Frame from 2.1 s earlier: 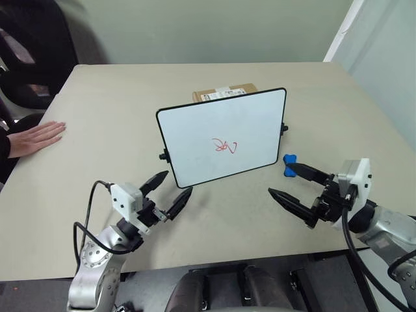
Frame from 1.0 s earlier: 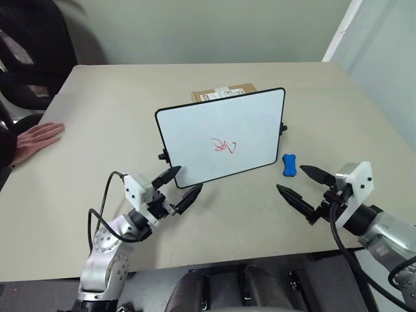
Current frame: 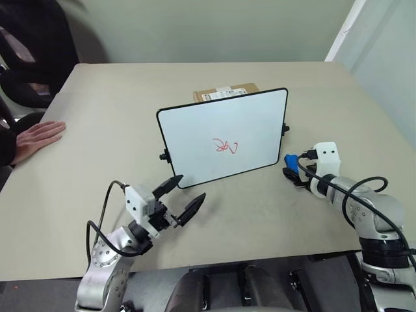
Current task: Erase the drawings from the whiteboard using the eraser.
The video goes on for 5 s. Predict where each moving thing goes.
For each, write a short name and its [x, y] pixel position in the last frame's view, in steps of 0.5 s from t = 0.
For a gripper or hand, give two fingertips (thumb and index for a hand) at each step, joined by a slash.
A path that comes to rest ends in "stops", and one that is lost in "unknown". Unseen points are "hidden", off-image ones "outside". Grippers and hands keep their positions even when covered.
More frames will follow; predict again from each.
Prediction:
blue bone-shaped eraser: [292, 164] [293, 161] [275, 154] [254, 146] [239, 145] [228, 149] [228, 146] [232, 140] [236, 134] [233, 142] [229, 149]
black-framed whiteboard: [224, 138] [224, 138] [224, 138] [224, 138] [224, 138] [222, 135] [220, 134] [217, 134] [214, 133] stops
right gripper: [283, 169]/[301, 165] [289, 166]/[299, 162] [273, 159]/[281, 155] [253, 151]/[260, 146] [240, 150]/[245, 144] [230, 153]/[234, 148] [230, 151]/[235, 146] [234, 145]/[239, 140] [238, 139]/[243, 134] [235, 146]/[239, 141] [232, 153]/[236, 148]
human hand: [36, 127]/[55, 122] [34, 127]/[54, 122] [34, 127]/[54, 122] [34, 127]/[53, 122] [34, 127]/[53, 122] [33, 127]/[53, 122] [33, 128]/[52, 123] [30, 129]/[49, 124] [27, 131]/[47, 126] stops

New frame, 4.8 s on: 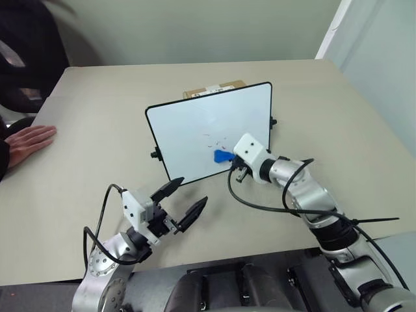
blue bone-shaped eraser: [226, 157] [235, 137] [229, 145] [228, 145] [214, 137] [208, 134] [215, 146] [223, 146] [231, 147] [251, 124] [301, 126]
right gripper: [228, 161]/[232, 156] [237, 142]/[242, 136] [231, 149]/[235, 144] [230, 149]/[234, 144] [217, 142]/[221, 137] [211, 139]/[215, 134] [217, 149]/[221, 145] [224, 149]/[228, 145] [231, 149]/[236, 144] [251, 128]/[256, 124] [299, 131]/[307, 127]

